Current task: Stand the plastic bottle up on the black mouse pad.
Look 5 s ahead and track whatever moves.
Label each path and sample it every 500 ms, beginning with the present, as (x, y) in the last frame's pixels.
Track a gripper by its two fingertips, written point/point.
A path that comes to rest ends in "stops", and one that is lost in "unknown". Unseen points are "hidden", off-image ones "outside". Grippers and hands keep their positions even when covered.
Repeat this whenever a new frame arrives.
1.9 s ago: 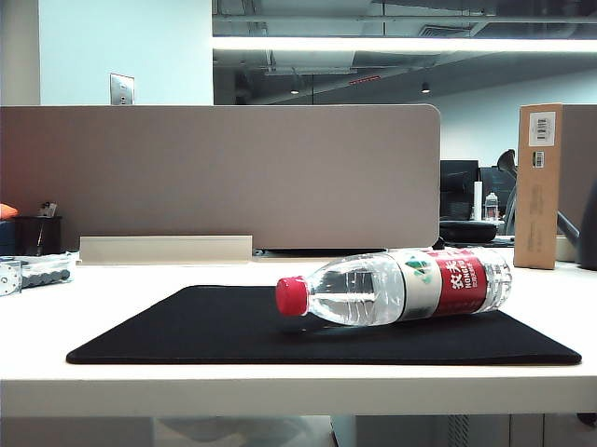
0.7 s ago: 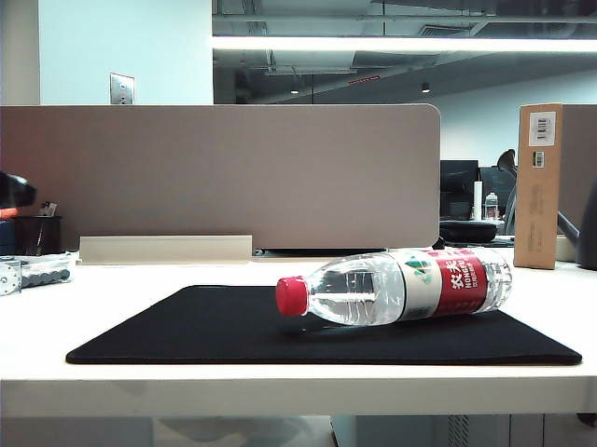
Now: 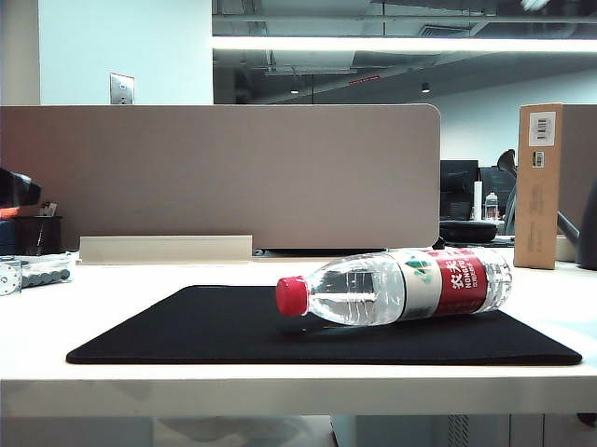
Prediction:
clear plastic water bottle with red cap: (399, 288) (399, 288) (399, 288) (403, 289) (382, 262) (339, 192) (317, 169) (315, 197) (312, 201) stops
robot's left gripper: (48, 196)/(48, 196) (48, 196)/(48, 196) (48, 196)/(48, 196) (48, 196)/(48, 196) (48, 196)/(48, 196) (48, 196)/(48, 196) (48, 196)/(48, 196) (48, 196)/(48, 196) (48, 196)/(48, 196) (48, 196)/(48, 196) (20, 203)/(20, 203)
robot's right gripper: outside (372, 180)/(393, 187) (338, 253)/(341, 244) (358, 321)/(360, 302) (349, 318)/(358, 310) (269, 91)/(283, 110) (274, 119)/(280, 140) (283, 156)/(287, 171) (280, 159)/(284, 176) (276, 115)/(282, 152) outside/(342, 29)

